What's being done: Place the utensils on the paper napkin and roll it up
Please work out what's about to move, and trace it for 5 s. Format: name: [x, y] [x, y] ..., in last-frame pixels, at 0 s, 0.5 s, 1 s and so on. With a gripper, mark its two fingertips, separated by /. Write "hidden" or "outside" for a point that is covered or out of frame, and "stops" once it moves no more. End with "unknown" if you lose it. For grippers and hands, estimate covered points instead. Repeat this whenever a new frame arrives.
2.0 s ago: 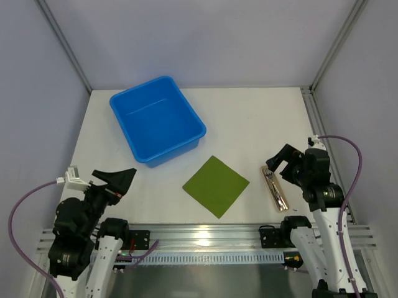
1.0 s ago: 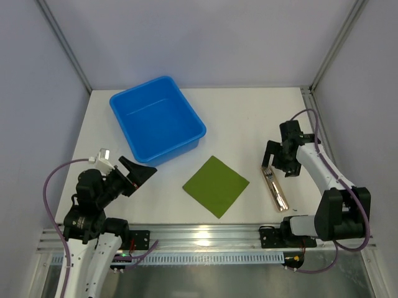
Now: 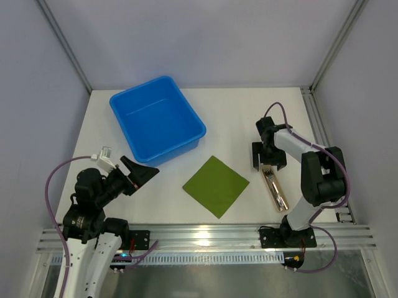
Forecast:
narrow beige utensil tray: [275, 188] [275, 188] [269, 183] [269, 176] stops
metal fork: [274, 188] [274, 187] [270, 181] [269, 176] [269, 176] [269, 176] [269, 176] [269, 176] [270, 176] [269, 174] [267, 173]
metal knife: [274, 189] [274, 189] [269, 183] [268, 177] [268, 177] [268, 177] [268, 177] [268, 177] [268, 177] [267, 175] [266, 174]
metal spoon: [275, 189] [275, 188] [270, 183] [269, 176] stops
robot's right gripper: [259, 170]/[277, 170] [261, 170]/[275, 170] [261, 164]/[272, 165] [256, 155]/[274, 155] [257, 151]/[279, 155] [262, 168]/[272, 171] [269, 170]/[273, 170] [270, 169]/[272, 169] [267, 169]/[271, 169] [268, 168]/[270, 168] [270, 168]/[270, 168]

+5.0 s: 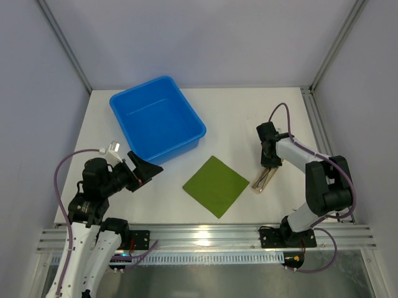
metal fork: [267, 173] [268, 173] [267, 171] [263, 168] [252, 169] [238, 174] [226, 179] [222, 179] stops
robot's right gripper: [270, 168]/[270, 168] [272, 167]/[272, 167] [270, 162]/[270, 162] [270, 160]/[270, 160] [256, 156]/[256, 156] [236, 160]/[236, 160] [226, 170]/[226, 170] [221, 169]/[221, 169] stops

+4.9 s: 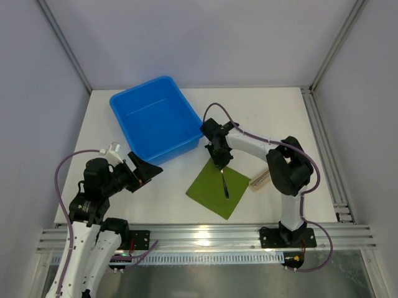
robot's right gripper: [220, 169]/[220, 169] [221, 171]/[222, 170] [219, 174]/[223, 173] [220, 172]/[223, 171] [221, 172]/[224, 171] [222, 171]/[222, 171] [224, 171]/[224, 170] [221, 167]/[221, 167] [224, 172]/[225, 171] [224, 167]/[231, 166] [227, 162]/[232, 162]

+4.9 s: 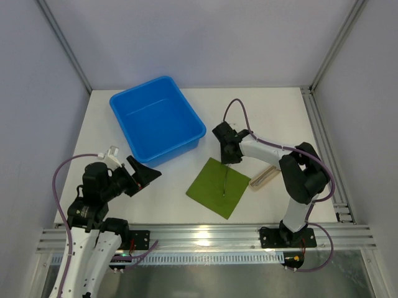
metal fork: [226, 176] [225, 174] [224, 171] [217, 177] stops
robot's right gripper: [226, 163]/[232, 162] [229, 161]/[230, 161] [227, 157]/[227, 157] [212, 162]/[212, 162] [212, 166]/[212, 166] [213, 166]/[213, 166] [212, 163]/[212, 163] [212, 164]/[212, 164] [211, 164]/[213, 164] [212, 163]/[216, 162] [214, 161]/[221, 160]

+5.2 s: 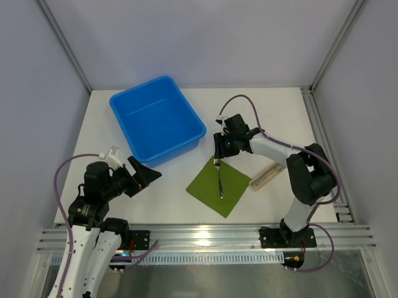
metal knife: [267, 174] [267, 174] [267, 174] [267, 174] [267, 174] [268, 173] [269, 173] [268, 170] [264, 159] [246, 163] [227, 170]
robot's right gripper: [215, 157]/[223, 156] [254, 153]/[259, 154] [276, 168]/[278, 168] [273, 168]/[274, 169] [272, 167]/[274, 169] [271, 166]/[273, 167] [274, 166]/[274, 166] [273, 160]/[273, 160] [269, 149]/[269, 149] [239, 150]/[239, 150] [222, 161]/[222, 161]

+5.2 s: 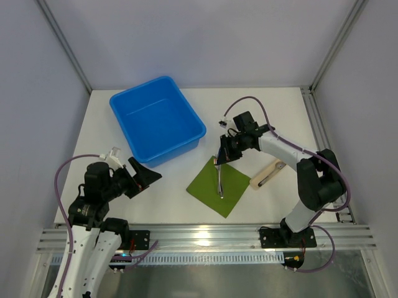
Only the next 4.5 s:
metal knife: [220, 172] [218, 175] [217, 175] [214, 175] [211, 178] stops
robot's right gripper: [218, 163]/[218, 163] [215, 168]/[215, 168] [214, 168]/[214, 168] [213, 167]/[213, 167] [214, 169]/[215, 169] [209, 177]/[214, 175] [211, 177]/[215, 175] [210, 180]/[214, 178] stops

